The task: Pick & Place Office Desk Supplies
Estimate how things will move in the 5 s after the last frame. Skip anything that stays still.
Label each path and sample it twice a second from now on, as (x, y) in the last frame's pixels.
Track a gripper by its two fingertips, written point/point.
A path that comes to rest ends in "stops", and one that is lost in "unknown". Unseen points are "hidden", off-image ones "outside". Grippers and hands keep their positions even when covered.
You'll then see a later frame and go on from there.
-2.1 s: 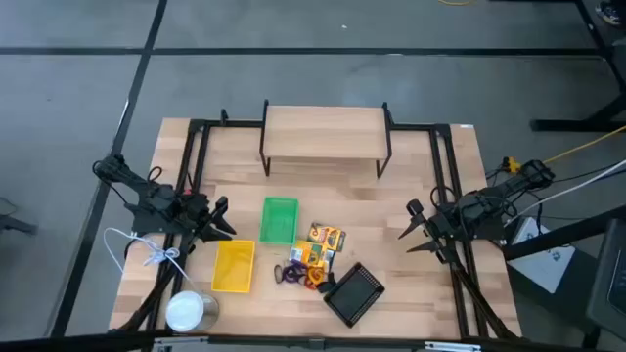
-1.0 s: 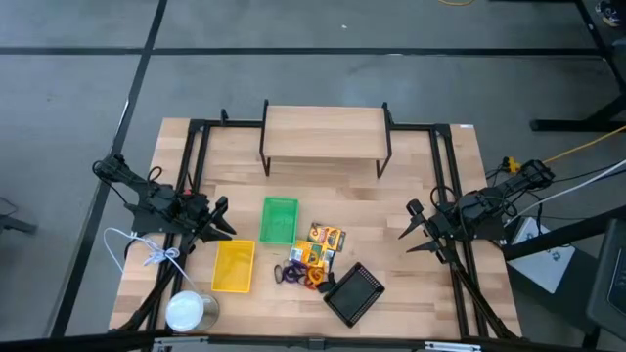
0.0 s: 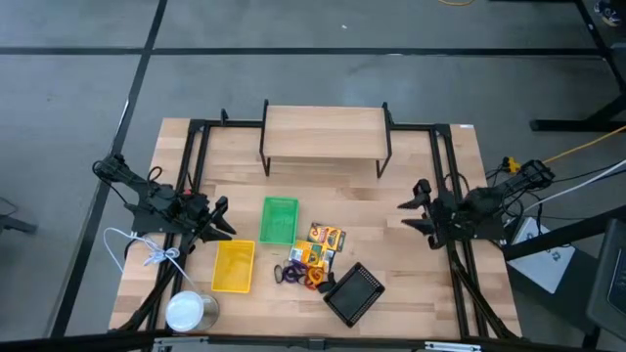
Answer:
robot's left gripper: (236, 230)/(233, 235) (237, 227)/(235, 232) (232, 187)/(232, 192) (219, 168)/(218, 172) (217, 156)/(215, 156) (210, 142)/(208, 144) (243, 153)/(250, 165) (277, 203)/(276, 216) (283, 231)/(276, 242) (293, 261)/(285, 271) (290, 265)/(282, 273)
robot's right gripper: (403, 219)/(399, 205) (407, 189)/(406, 180) (410, 175)/(407, 173) (401, 176)/(398, 175) (408, 150)/(409, 150) (398, 132)/(403, 127) (377, 117)/(387, 109) (376, 113)/(386, 106) (370, 117)/(378, 110) (360, 133)/(366, 123) (357, 140)/(362, 129)

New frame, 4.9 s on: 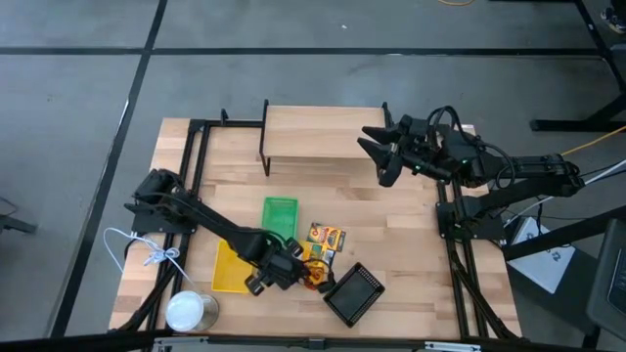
robot's left gripper: (291, 265)/(283, 274) (282, 270)/(275, 277) (283, 272)/(275, 279) (279, 275)/(278, 275) (272, 276)/(272, 276) (279, 253)/(279, 253) (241, 275)/(241, 275) (233, 270)/(235, 278) (259, 256)/(261, 270) (294, 245)/(295, 256) (296, 265)/(297, 277)

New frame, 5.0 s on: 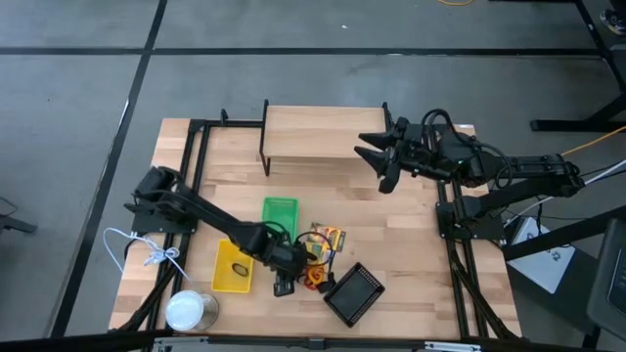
black hair tie: hidden hidden hidden hidden (299, 233) (279, 239) (245, 250) (237, 257) (236, 265) stops
robot's left gripper: (296, 265)/(297, 277) (291, 265)/(293, 277) (292, 268)/(292, 275) (291, 277)/(291, 277) (301, 245)/(301, 245) (262, 235)/(262, 236) (230, 245)/(230, 246) (232, 258)/(232, 259) (229, 258)/(232, 264) (259, 239)/(261, 247) (300, 243)/(302, 254)
robot's right gripper: (354, 148)/(359, 136) (354, 149)/(358, 137) (354, 149)/(358, 137) (354, 148)/(359, 136) (354, 148)/(359, 136) (356, 144)/(361, 132) (359, 135)/(366, 125) (359, 135)/(366, 126) (356, 137)/(363, 127) (354, 138)/(361, 128) (351, 144)/(357, 134)

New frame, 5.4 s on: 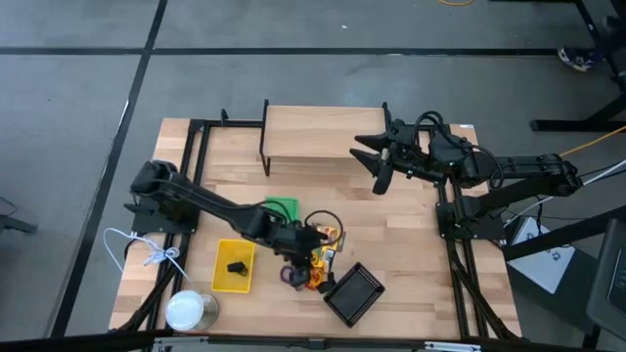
black hair tie: (301, 285) hidden hidden hidden hidden hidden (271, 250) (250, 253) (244, 257) stops
robot's left gripper: (314, 256)/(316, 266) (312, 269)/(314, 279) (303, 272)/(305, 282) (302, 276)/(304, 286) (307, 284)/(307, 284) (301, 269)/(301, 269) (271, 246)/(271, 246) (246, 257)/(246, 257) (241, 256)/(243, 260) (254, 240)/(257, 248) (301, 228)/(301, 237)

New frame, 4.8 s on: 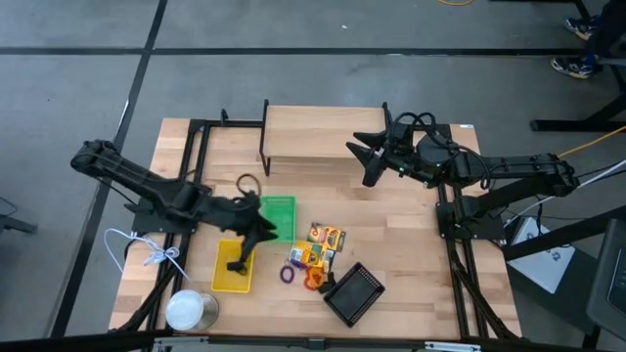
black hair tie: (325, 286) (325, 286) (325, 286) (325, 286) (325, 286) (325, 286) (324, 286) (323, 271) (321, 242) (319, 212) (285, 218)
robot's left gripper: (278, 225)/(280, 232) (321, 249)/(318, 258) (333, 261)/(326, 270) (332, 268)/(325, 276) (331, 283)/(325, 289) (333, 279)/(328, 285) (330, 282)/(326, 288) (330, 282)/(330, 282) (327, 253)/(327, 253) (329, 209)/(329, 209) (275, 196)/(275, 196)
robot's right gripper: (347, 144)/(353, 135) (345, 151)/(350, 140) (344, 154)/(349, 144) (344, 155)/(349, 144) (344, 155)/(349, 145) (344, 156)/(349, 146) (344, 157)/(349, 147) (344, 156)/(349, 146) (344, 154)/(349, 143) stops

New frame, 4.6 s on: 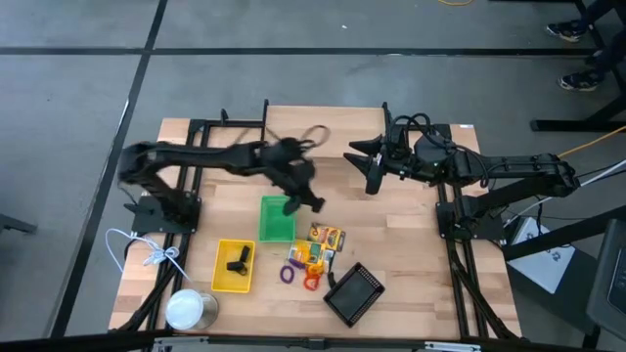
black hair tie: (319, 204) (273, 223) (227, 242) (231, 247) (233, 251) stops
robot's left gripper: (319, 201)/(319, 201) (258, 209)/(259, 209) (229, 242)/(229, 242) (235, 248)/(235, 248) (236, 247)/(237, 254) (283, 230)/(282, 237) (323, 241)/(322, 248) (352, 242)/(350, 249) (340, 256)/(337, 262) (337, 265)/(332, 272) (337, 272)/(332, 279)
robot's right gripper: (344, 154)/(349, 144) (345, 150)/(351, 140) (347, 145)/(354, 136) (347, 144)/(354, 136) (347, 146)/(353, 137) (348, 143)/(353, 134) (432, 153)/(423, 141) (480, 177)/(469, 161) (434, 207)/(423, 194) (423, 213)/(414, 201) (425, 219)/(414, 207)

